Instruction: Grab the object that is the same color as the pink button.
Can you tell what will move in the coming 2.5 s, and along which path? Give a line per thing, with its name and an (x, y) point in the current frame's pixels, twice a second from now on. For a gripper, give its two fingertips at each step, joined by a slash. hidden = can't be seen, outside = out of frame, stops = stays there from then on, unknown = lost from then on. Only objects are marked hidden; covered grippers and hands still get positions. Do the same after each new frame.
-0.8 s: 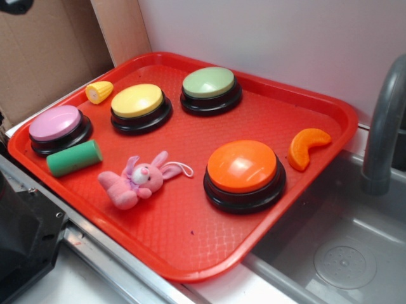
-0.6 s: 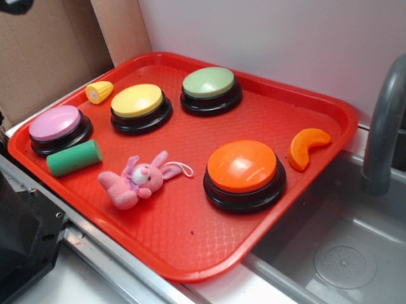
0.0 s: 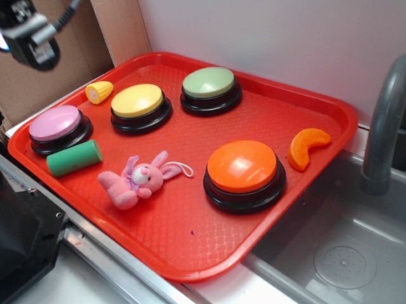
pink plush bunny: (136, 181) (136, 181) (134, 183) (133, 185) (120, 140) (107, 95)
robot's right gripper: (20, 52)/(51, 65) (74, 119)/(109, 136) (118, 174)/(151, 192) (138, 190)/(169, 210) (124, 172)/(147, 185) (103, 83)/(125, 90)

